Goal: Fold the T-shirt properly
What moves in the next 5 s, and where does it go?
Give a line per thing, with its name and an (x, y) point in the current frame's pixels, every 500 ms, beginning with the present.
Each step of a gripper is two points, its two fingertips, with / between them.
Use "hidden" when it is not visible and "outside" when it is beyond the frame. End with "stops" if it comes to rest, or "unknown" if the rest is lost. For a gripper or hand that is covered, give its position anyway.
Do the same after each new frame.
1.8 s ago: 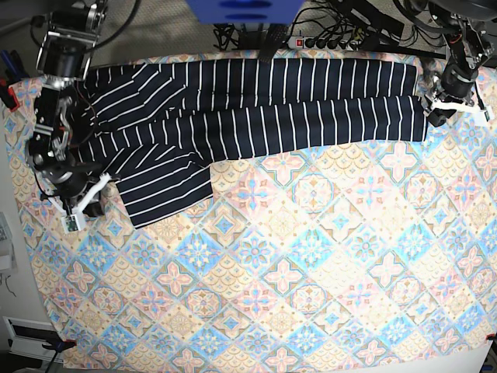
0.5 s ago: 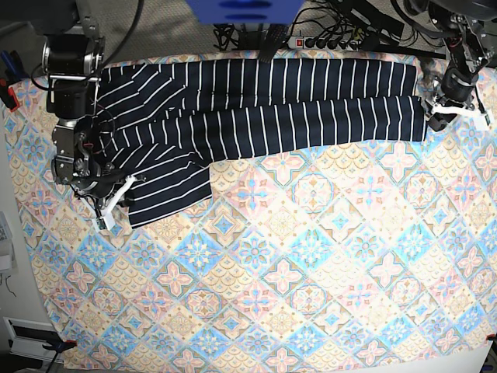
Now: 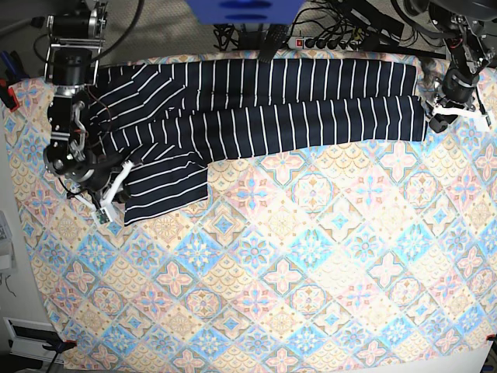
navy white-striped T-shirt: (237, 118) (239, 111) stops
robot's right gripper: (126, 188)/(125, 189) (99, 140)/(98, 140) (94, 106)/(93, 106) (74, 113)/(67, 114) (140, 146)/(134, 149) (137, 91)/(131, 94) (128, 109)/(122, 112) (131, 112)/(114, 122) (146, 95)/(126, 110) (142, 107)/(124, 120) (136, 118)/(128, 124)

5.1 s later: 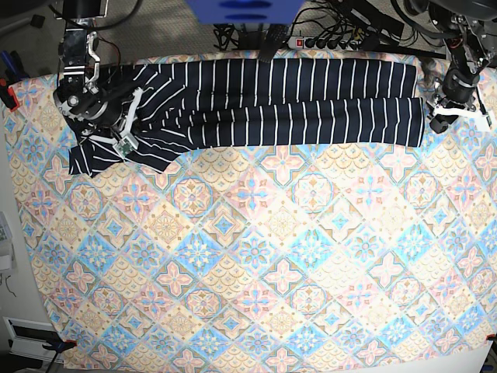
navy white-striped T-shirt: (241, 108) (240, 108) (239, 107) (239, 107) (239, 107) (239, 107) (239, 107) (239, 107) (251, 106) (270, 112) (252, 113)
robot's left gripper: (440, 120)/(432, 127) (439, 120)/(432, 127) (439, 120)/(432, 127) (439, 120)/(432, 127) (438, 115)/(423, 125) (415, 110)/(400, 119) (407, 110)/(392, 118) (396, 111)/(392, 113) (412, 110)/(410, 111) (450, 141)/(448, 143) (388, 135)/(386, 136)
robot's right gripper: (133, 122)/(132, 122) (132, 103)/(132, 103) (128, 87)/(126, 88) (122, 97)/(111, 103) (143, 110)/(132, 117) (141, 114)/(130, 120) (141, 116)/(129, 123) (141, 116)/(130, 122) (141, 116)/(130, 123) (147, 115)/(136, 121) (146, 115)/(135, 122)

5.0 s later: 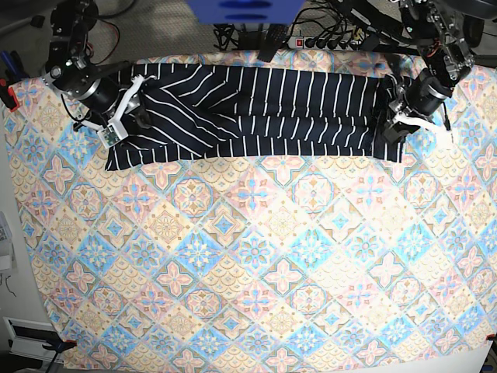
navy white-striped T-shirt: (252, 113) (246, 113) (242, 113) (236, 113) (235, 113) (235, 113) (235, 113) (235, 114) (238, 115) (259, 119) (269, 121)
robot's left gripper: (388, 135)/(386, 136) (336, 140)/(334, 141) (319, 137)/(317, 138) (303, 143)/(301, 143) (293, 140)/(291, 141) (302, 140)/(281, 140) (377, 129)/(356, 133) (363, 115)/(342, 118) (346, 117)/(340, 118) (382, 120)/(379, 121) (382, 120)/(379, 121)
robot's right gripper: (146, 115)/(135, 122) (128, 120)/(117, 126) (119, 121)/(108, 127) (119, 125)/(108, 131) (119, 127)/(108, 132) (119, 128)/(107, 134) (121, 128)/(110, 133) (121, 128)/(110, 133) (120, 128)/(109, 133) (136, 127)/(115, 136) (160, 121)/(138, 131)

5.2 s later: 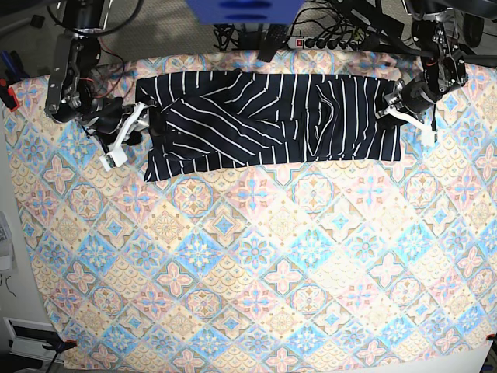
navy white-striped T-shirt: (269, 121) (269, 121) (269, 121) (271, 121) (262, 127) (257, 138) (265, 152) (291, 155) (304, 153) (307, 153) (326, 148)
robot's left gripper: (382, 120)/(379, 121) (382, 120)/(379, 121) (382, 120)/(379, 122) (382, 120)/(379, 122) (382, 120)/(379, 121) (360, 133)/(357, 134) (345, 140)/(342, 142) (345, 142)/(342, 143) (345, 142)/(341, 144) (347, 143)/(344, 144) (361, 138)/(358, 139)
robot's right gripper: (162, 121)/(141, 130) (164, 118)/(144, 123) (183, 116)/(163, 121) (202, 111)/(182, 116) (194, 108)/(192, 109) (165, 155)/(163, 156) (196, 168)/(193, 170) (280, 156)/(278, 157) (325, 143)/(323, 145) (333, 144)/(322, 161) (301, 159)/(291, 169)

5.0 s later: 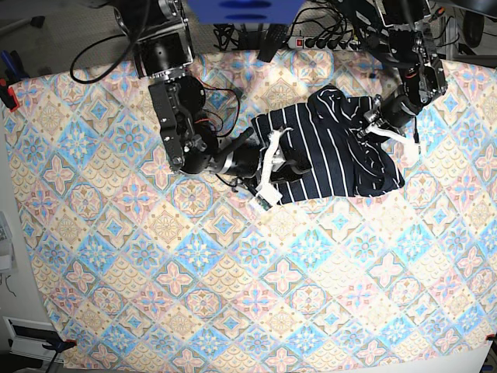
navy white-striped T-shirt: (328, 148) (335, 148) (339, 148) (339, 148) (337, 147) (332, 144) (332, 141) (332, 139) (331, 140) (325, 147) (301, 174)
robot's left gripper: (360, 138)/(357, 140) (369, 131)/(357, 137) (399, 120)/(389, 127) (393, 130)/(383, 136) (389, 137)/(375, 141) (392, 178)/(391, 178) (424, 139)/(406, 147) (394, 114)/(374, 118) (339, 97)/(337, 97) (344, 115)/(342, 115) (342, 171)/(340, 171)
robot's right gripper: (301, 157)/(293, 165) (299, 122)/(296, 125) (314, 129)/(312, 132) (331, 126)/(329, 130) (323, 168)/(320, 172) (312, 161)/(309, 164) (313, 166)/(311, 169) (320, 189)/(318, 193) (310, 187)/(309, 190) (286, 177)/(285, 180) (224, 154)/(223, 158)

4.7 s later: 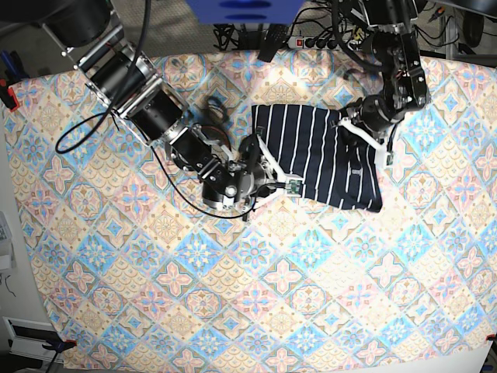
navy white-striped T-shirt: (318, 155) (289, 186) (296, 190) (297, 190) (297, 190) (258, 205) (208, 222) (192, 221) (182, 220) stops
robot's left gripper: (347, 132)/(346, 133) (323, 193)/(321, 193) (346, 221)/(345, 221) (407, 149)/(406, 150) (409, 129)/(407, 130) (406, 126)/(405, 126) (406, 124)/(404, 125) (406, 126)/(405, 127) (406, 131)/(405, 132) (405, 115)/(404, 116) (403, 55)/(402, 56)
robot's right gripper: (261, 168)/(260, 171) (230, 146)/(229, 149) (231, 163)/(230, 167) (317, 175)/(315, 178) (317, 163)/(315, 165) (296, 181)/(294, 182) (208, 214)/(206, 214) (200, 211)/(197, 212) (226, 183)/(223, 184) (200, 157)/(197, 159) (133, 86)/(130, 87)

